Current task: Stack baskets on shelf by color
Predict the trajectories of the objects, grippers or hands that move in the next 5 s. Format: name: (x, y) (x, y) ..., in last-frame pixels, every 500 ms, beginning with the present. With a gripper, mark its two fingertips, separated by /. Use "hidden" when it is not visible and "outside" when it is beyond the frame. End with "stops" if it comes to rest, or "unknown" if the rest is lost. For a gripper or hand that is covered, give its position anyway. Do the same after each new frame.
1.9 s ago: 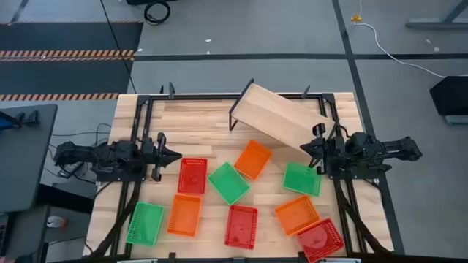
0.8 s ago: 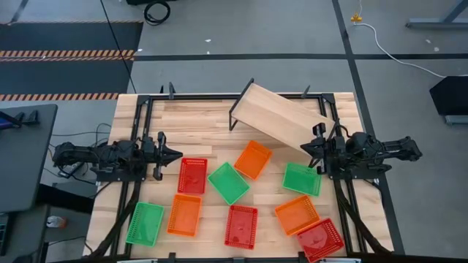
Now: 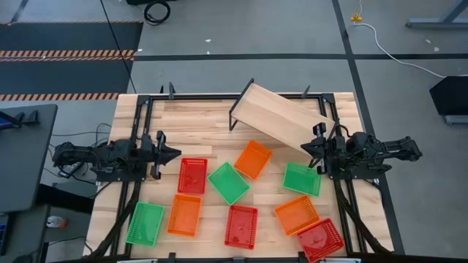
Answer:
red plastic basket: (192, 176) (192, 176) (192, 176) (192, 176) (192, 174) (194, 164) (196, 155) (198, 150) (199, 148) (198, 148) (203, 139)
robot's left gripper: (182, 152)/(182, 154) (184, 152)/(184, 157) (189, 158)/(189, 168) (194, 152)/(195, 162) (192, 152)/(193, 160) (192, 146)/(193, 151) (192, 140)/(192, 141) (198, 131)/(200, 137) (194, 153)/(196, 161) (198, 155)/(199, 165) (198, 151)/(198, 151)

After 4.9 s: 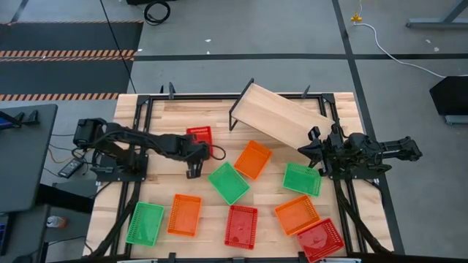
red plastic basket: (200, 144) (217, 118) (236, 103) (252, 102) (254, 102) stops
robot's left gripper: (199, 157)/(200, 157) (213, 131)/(213, 131) (231, 121)/(230, 121) (241, 116)/(241, 116) (242, 117)/(242, 117) (244, 113)/(243, 116) (244, 107)/(242, 112) (240, 108)/(238, 113) (231, 95)/(230, 101) (232, 90)/(232, 95) (234, 98)/(233, 103)

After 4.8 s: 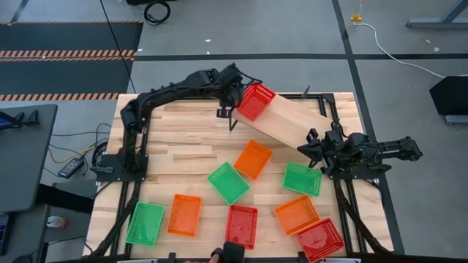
robot's left gripper: (233, 96)/(233, 101) (235, 100)/(234, 105) (234, 106)/(234, 110) (236, 103)/(235, 107) (239, 102)/(239, 107) (234, 98)/(233, 102) (244, 99)/(243, 104) (235, 111)/(235, 116) (214, 110)/(214, 113) (212, 117)/(212, 121) (206, 114)/(207, 117)
robot's right gripper: (298, 148)/(297, 148) (298, 148)/(297, 148) (297, 149)/(297, 148) (297, 149)/(297, 148) (297, 149)/(297, 148) (297, 149)/(297, 148) (294, 149)/(294, 148) (291, 150)/(291, 149) (285, 145)/(285, 139) (264, 146)/(265, 139) (248, 168)/(249, 161)

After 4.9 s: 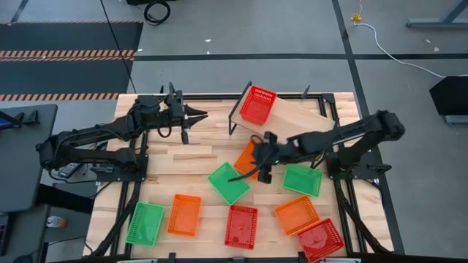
green plastic basket: (228, 183) (228, 183) (228, 183) (229, 181) (230, 178) (226, 150) (250, 113) (271, 109) (290, 109) (303, 122) (301, 124)
orange plastic basket: (253, 159) (253, 159) (253, 159) (262, 154) (277, 146) stops
robot's left gripper: (207, 113)/(208, 116) (200, 116)/(200, 116) (198, 119)/(198, 120) (199, 123)/(199, 124) (199, 125)/(199, 126) stops
robot's right gripper: (250, 163)/(251, 156) (246, 180)/(248, 173) (245, 197)/(245, 189) (244, 198)/(243, 191) (238, 193)/(238, 193) (234, 168)/(234, 167) (249, 136)/(249, 136) (256, 125)/(256, 125) (289, 131)/(289, 130) (305, 144)/(305, 143) (303, 144)/(303, 144)

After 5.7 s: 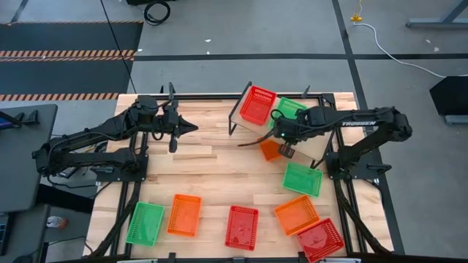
orange plastic basket: (277, 146) (277, 146) (277, 146) (277, 146) (277, 146) (277, 146) (277, 147) (275, 150) (257, 156) (243, 148) (254, 126)
robot's right gripper: (285, 137)/(285, 137) (282, 138)/(283, 135) (277, 138)/(282, 130) (265, 168)/(270, 161) (259, 163)/(266, 158) (262, 160)/(269, 156) (263, 161)/(271, 157) (261, 165)/(266, 162) (252, 180)/(253, 179) (240, 170)/(240, 169) (254, 150)/(254, 150)

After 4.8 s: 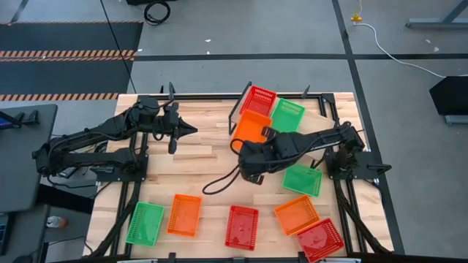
orange plastic basket: (251, 131) (258, 118) (279, 112) (302, 117) (312, 126) (317, 135) stops
robot's right gripper: (253, 155)/(254, 154) (257, 145)/(257, 145) (279, 132)/(279, 131) (304, 135)/(304, 135) (315, 139)/(315, 139) (321, 154)/(321, 154) (319, 153)/(320, 152) (316, 152)/(318, 150) (314, 153)/(318, 148) (310, 153)/(314, 148) (281, 174)/(282, 169)

